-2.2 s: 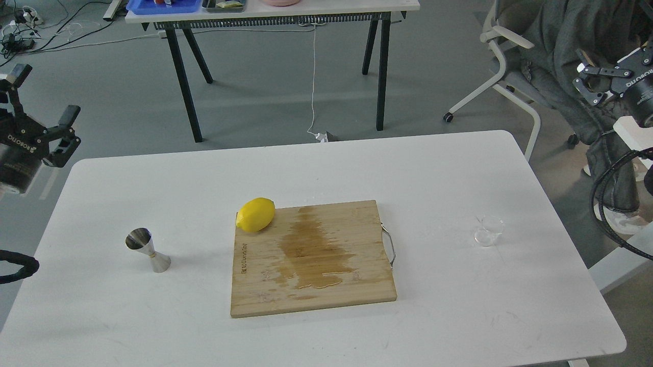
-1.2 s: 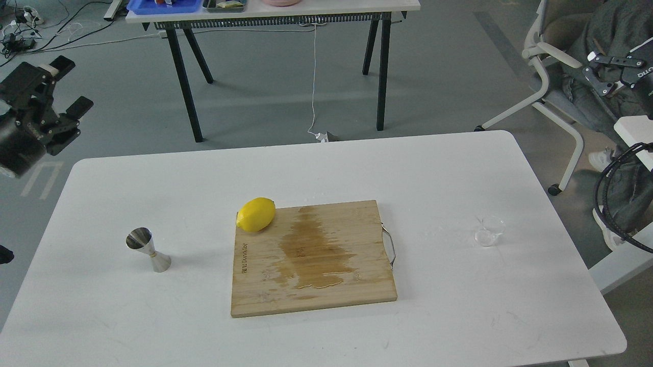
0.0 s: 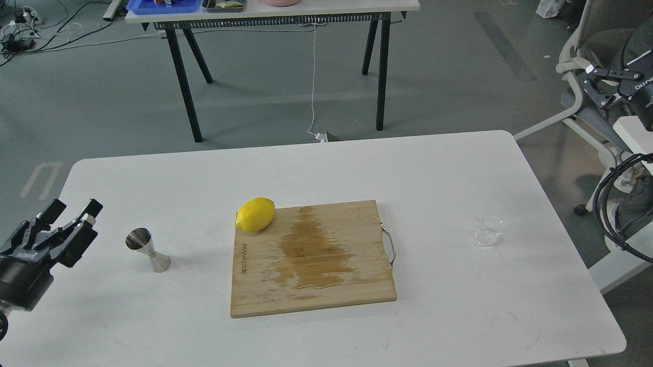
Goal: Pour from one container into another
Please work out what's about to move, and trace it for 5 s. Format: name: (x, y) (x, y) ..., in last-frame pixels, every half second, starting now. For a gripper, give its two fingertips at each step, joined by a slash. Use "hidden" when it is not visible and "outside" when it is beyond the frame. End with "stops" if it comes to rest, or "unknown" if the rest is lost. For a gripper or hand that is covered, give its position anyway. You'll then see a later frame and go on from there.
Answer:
steel jigger: (149, 251) (149, 251) (149, 251) (149, 251) (149, 251) (149, 251) (149, 251) (151, 239) (153, 226) (174, 187) (235, 149)
robot's left gripper: (96, 210)/(61, 210) (119, 265)/(84, 268) (148, 279)/(116, 283) (164, 270)/(132, 274) (169, 265)/(137, 268) (165, 257)/(132, 260) (173, 250)/(142, 253) (173, 250)/(149, 253) (161, 247)/(159, 248) (177, 177)/(174, 178) (262, 148)/(259, 147)
robot's right gripper: (644, 19)/(585, 59) (638, 22)/(580, 60) (638, 22)/(580, 61) (637, 22)/(579, 61) (638, 21)/(579, 60) (635, 23)/(578, 62) (635, 23)/(578, 62) (635, 23)/(578, 62) (635, 24)/(578, 63) (638, 20)/(579, 58) (615, 60)/(564, 93)

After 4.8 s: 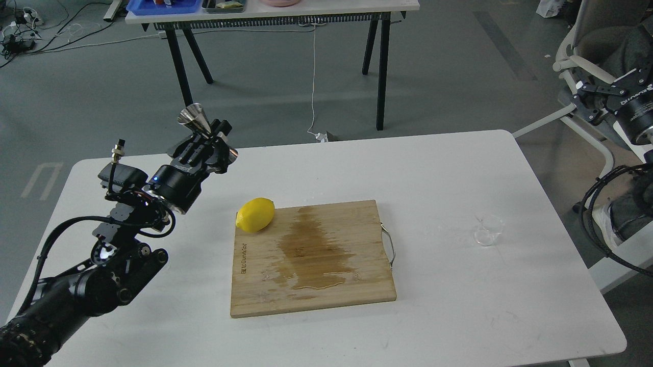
steel jigger: (208, 134) (282, 176) (294, 216) (298, 219) (304, 233) (305, 239) (306, 244) (309, 253) stops
robot's left gripper: (224, 135)/(221, 134) (301, 181)/(298, 181) (306, 220)/(303, 219) (311, 223)/(305, 220) (319, 230)/(307, 225) (320, 238)/(309, 232) (322, 239)/(306, 231) (324, 253)/(295, 238) (323, 263)/(294, 249) (322, 274)/(293, 261) (328, 278)/(299, 264)
robot's right gripper: (630, 41)/(575, 76) (614, 64)/(563, 96) (613, 61)/(562, 93) (612, 63)/(561, 95) (612, 62)/(561, 94) (611, 63)/(561, 95) (608, 63)/(558, 95) (609, 63)/(559, 95) (609, 64)/(559, 96) stops

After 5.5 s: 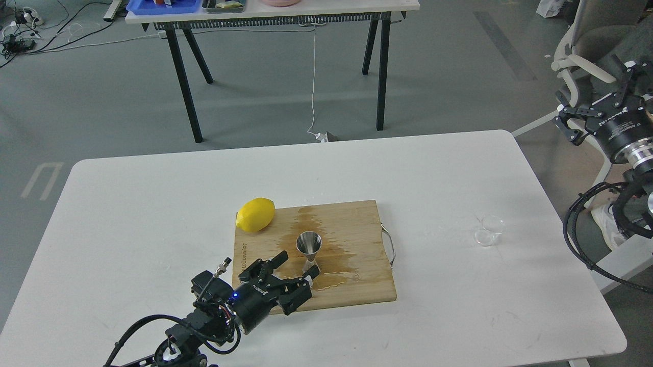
robot's left gripper: (312, 278)/(283, 264) (212, 255)/(181, 250) (122, 111)/(111, 134) (110, 91)/(128, 127) (103, 88)/(129, 126) (114, 101)/(139, 138) (117, 110)/(141, 146) (116, 119)/(138, 155) (115, 123)/(137, 159) stops
robot's right gripper: (606, 68)/(556, 99) (608, 65)/(558, 97) (592, 70)/(544, 101) (593, 69)/(543, 99) (614, 96)/(562, 102) (601, 156)/(555, 168) (560, 227)/(522, 243) (525, 255)/(490, 272) (528, 247)/(493, 263) (517, 236)/(482, 252) (516, 223)/(481, 238)

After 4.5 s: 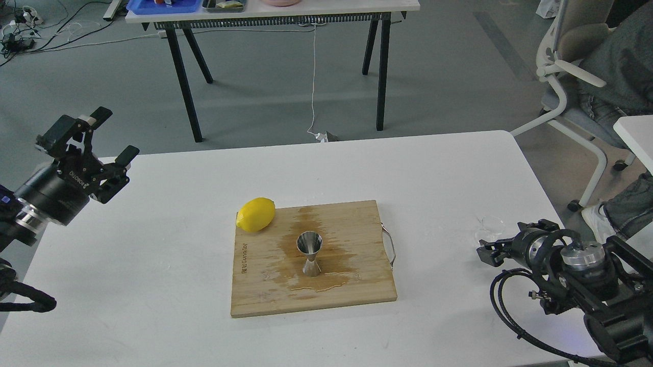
small clear glass cup: (489, 231) (489, 231) (489, 231) (489, 231) (490, 229) (490, 228) (489, 225) (487, 220) (483, 198) (447, 164) (394, 159)
robot's left gripper: (115, 125)/(137, 160) (115, 126)/(137, 161) (114, 130)/(136, 164) (115, 131)/(136, 166) (115, 135)/(137, 170) (113, 137)/(135, 171) (114, 137)/(135, 171) (114, 137)/(135, 171) (114, 137)/(135, 172) (118, 139)/(138, 174) (120, 142)/(140, 177)
robot's right gripper: (515, 234)/(481, 250) (517, 222)/(482, 237) (503, 224)/(475, 236) (499, 225)/(476, 236) (501, 228)/(479, 237) (499, 228)/(479, 237) (495, 228)/(478, 236) (491, 226)/(476, 233) (486, 204)/(471, 212) (445, 157)/(433, 170) (389, 153)/(383, 170)

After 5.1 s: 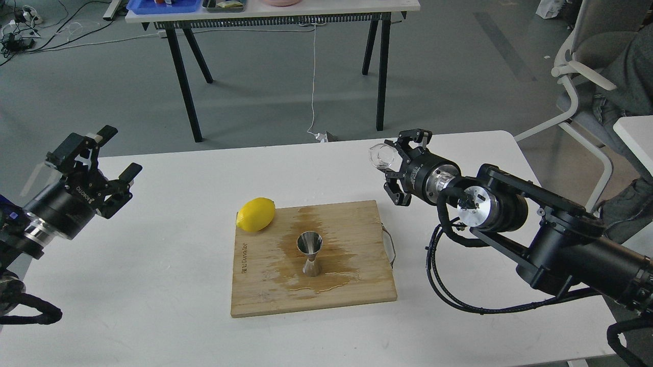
small clear glass cup: (386, 158) (345, 180) (319, 197) (310, 207) (308, 210) (305, 210) (300, 213) stops
robot's right gripper: (384, 154)/(379, 171) (346, 180)/(348, 197) (317, 189)/(322, 205) (307, 200)/(315, 214) (304, 211)/(314, 222) (302, 208)/(313, 217) (295, 215)/(307, 222) (297, 218)/(310, 223) stops

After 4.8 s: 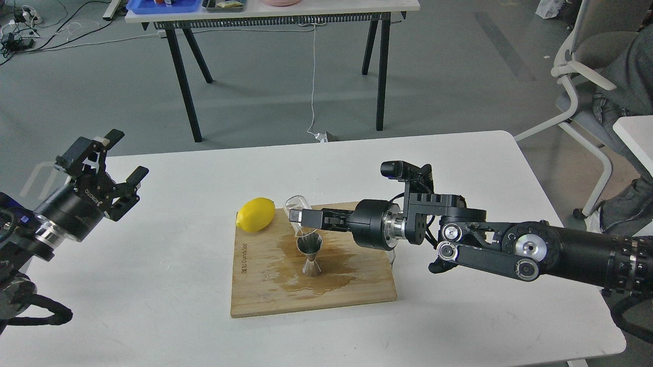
small clear glass cup: (302, 216) (303, 207) (318, 152) (398, 177) (479, 202) (480, 215) (481, 226) (480, 230) stops
robot's left gripper: (127, 146)/(147, 180) (126, 146)/(146, 180) (130, 148)/(150, 181) (142, 152)/(161, 185) (148, 154)/(167, 187) (147, 154)/(166, 187) (147, 154)/(165, 187) (146, 154)/(165, 187) (147, 154)/(165, 187) (146, 153)/(165, 186) (128, 130)/(148, 165)
robot's right gripper: (297, 221)/(309, 222) (297, 219)/(309, 221) (313, 138)/(316, 153) (457, 151)/(442, 156) (477, 207)/(462, 208) (475, 223)/(460, 224) (480, 228)/(463, 229) (486, 233)/(460, 234) (493, 235)/(456, 236) (500, 195)/(460, 199) (514, 82)/(472, 114)

